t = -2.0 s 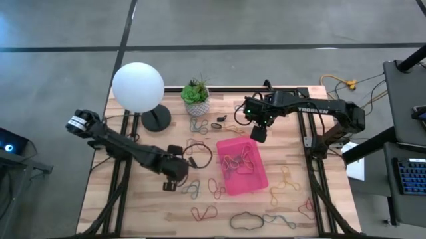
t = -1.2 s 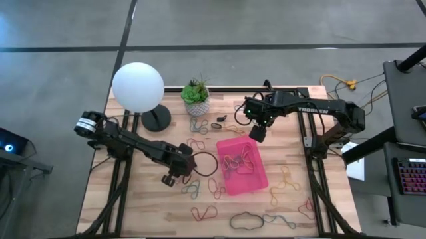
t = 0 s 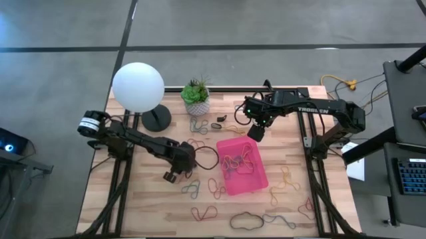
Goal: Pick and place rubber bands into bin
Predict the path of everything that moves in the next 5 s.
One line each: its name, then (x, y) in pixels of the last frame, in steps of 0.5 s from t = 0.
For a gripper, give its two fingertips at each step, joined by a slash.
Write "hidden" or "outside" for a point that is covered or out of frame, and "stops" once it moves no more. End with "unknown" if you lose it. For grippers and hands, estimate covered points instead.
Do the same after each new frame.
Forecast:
red rubber band: (183, 175) (182, 177) (193, 172) (223, 157) (237, 155) stops
robot's left gripper: (184, 169)/(182, 171) (180, 180)/(180, 180) (194, 167)/(194, 167) (229, 139)/(229, 139) (231, 147)/(232, 151) (196, 159)/(196, 165) (184, 168)/(183, 173) (186, 165)/(187, 170) stops
robot's right gripper: (256, 130)/(260, 123) (256, 130)/(260, 123) (256, 130)/(260, 123) (261, 118)/(267, 111) (270, 126)/(276, 120) (264, 132)/(269, 125) (263, 131)/(269, 124) (263, 128)/(268, 122) (263, 125)/(268, 120) (264, 126)/(265, 125) (254, 127)/(254, 127)

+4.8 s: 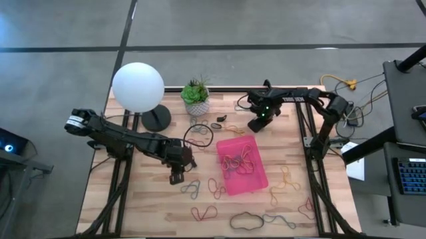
gray-blue rubber band: hidden (254, 126) (254, 126) (254, 126) hidden (251, 123) (247, 121) (248, 134) (244, 149) (235, 157) (232, 160)
robot's right gripper: (260, 130)/(260, 130) (247, 115)/(247, 115) (260, 124)/(261, 123) (258, 129)/(263, 124) (257, 128)/(260, 124) (258, 127)/(258, 127) (249, 114)/(249, 114) (251, 134)/(251, 134) (250, 145)/(251, 144) (251, 135)/(253, 131) (255, 117)/(255, 109)

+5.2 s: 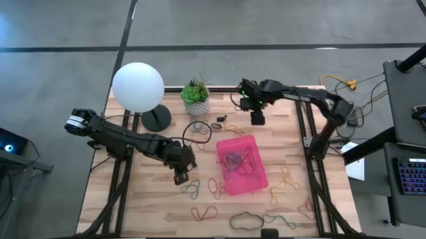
robot's right gripper: (253, 114)/(252, 107) (245, 103)/(248, 99) (248, 109)/(250, 103) (241, 109)/(246, 105) (241, 108)/(245, 105) (243, 111)/(244, 110) (232, 114)/(232, 114) (238, 100)/(239, 99) (244, 112)/(247, 107) (240, 115)/(243, 110) (241, 120)/(244, 115)

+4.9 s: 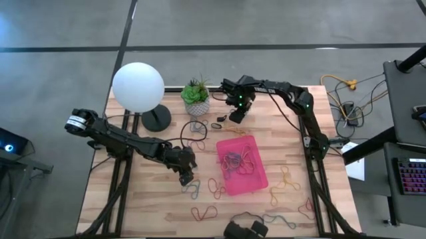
gray-blue rubber band: hidden hidden hidden hidden (230, 114) (239, 122) (243, 140) (246, 147) (247, 151) (247, 153) (248, 154)
robot's left gripper: (191, 169)/(193, 173) (191, 169)/(193, 173) (191, 169)/(193, 173) (191, 169)/(194, 173) (193, 169)/(195, 173) (194, 169)/(196, 173) (196, 169)/(198, 173) (197, 172)/(199, 176) stops
robot's right gripper: (240, 119)/(243, 114) (241, 118)/(243, 113) (241, 120)/(242, 117) (239, 128)/(239, 128) (227, 113)/(227, 113) (242, 127)/(242, 127) (244, 141)/(244, 141) (247, 145)/(247, 140) (278, 152)/(277, 146) (290, 166)/(294, 163) (287, 175)/(293, 174)

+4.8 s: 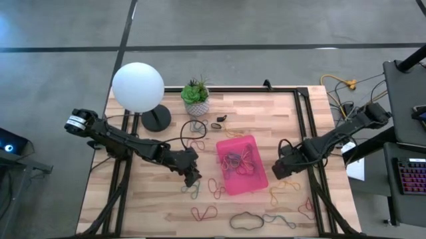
yellow rubber band: (290, 179) (290, 179) (290, 179) (286, 181) (271, 169) (251, 166) stops
robot's left gripper: (199, 172)/(201, 176) (198, 172)/(200, 176) (198, 172)/(200, 176) (198, 172)/(200, 176) (198, 172)/(200, 176) (198, 172)/(200, 175) (199, 172)/(201, 176) (195, 186)/(195, 191) (188, 183)/(188, 188) (187, 184)/(188, 189) (193, 189)/(193, 189)
robot's right gripper: (286, 173)/(291, 171) (283, 177)/(289, 176) (279, 180)/(284, 179) (283, 173)/(283, 173) (266, 153)/(266, 153) (245, 160)/(245, 159) (251, 174)/(252, 167) (269, 187)/(270, 179) (270, 186)/(272, 178) (271, 184)/(273, 177) (272, 183)/(274, 175)

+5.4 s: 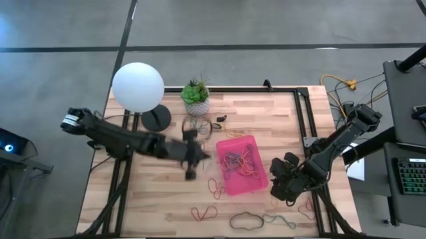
teal rubber band: (206, 163) (235, 162) stops
yellow rubber band: (276, 193) (276, 193) hidden hidden (276, 193) hidden hidden (255, 171) hidden (248, 171) (248, 171)
robot's left gripper: (211, 157)/(211, 157) (240, 155)/(240, 156) (236, 151)/(236, 160) (210, 145)/(212, 156) (199, 160)/(201, 170) (199, 160)/(201, 171) (200, 159)/(202, 169) (201, 159)/(204, 170) (201, 162)/(203, 173) (201, 167)/(202, 178) (190, 173)/(188, 185)
robot's right gripper: (271, 180)/(274, 172) (287, 180)/(289, 172) (292, 191)/(292, 183) (279, 191)/(277, 183) (276, 192)/(276, 184) (273, 189)/(273, 187) (279, 203)/(279, 203) (254, 165)/(254, 165) (249, 175)/(251, 168) (279, 193)/(281, 183) (288, 206)/(291, 196)

